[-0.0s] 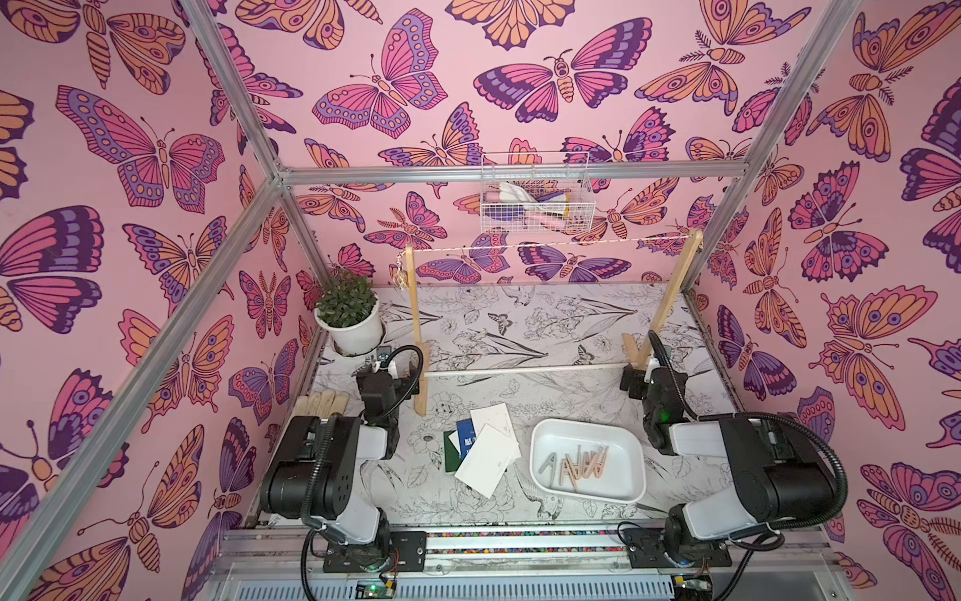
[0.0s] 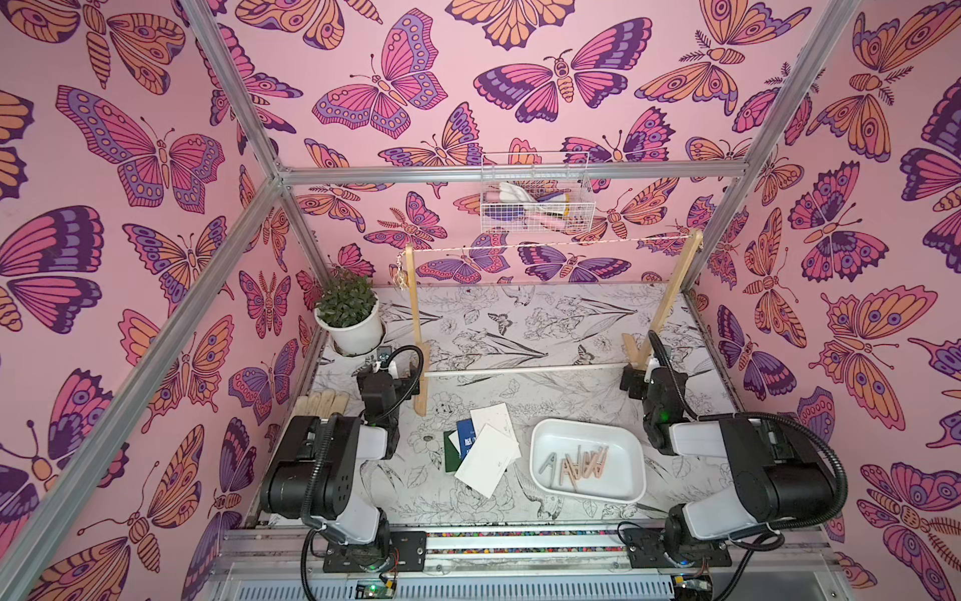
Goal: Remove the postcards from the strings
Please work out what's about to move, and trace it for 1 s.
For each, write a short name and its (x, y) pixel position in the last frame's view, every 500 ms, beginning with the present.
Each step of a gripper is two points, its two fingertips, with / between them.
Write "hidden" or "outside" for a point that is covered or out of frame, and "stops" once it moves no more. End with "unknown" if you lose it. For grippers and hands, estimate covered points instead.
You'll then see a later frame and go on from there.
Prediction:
robot's left gripper: (373, 366)/(411, 364) (372, 374)/(410, 371) (348, 346)/(394, 341)

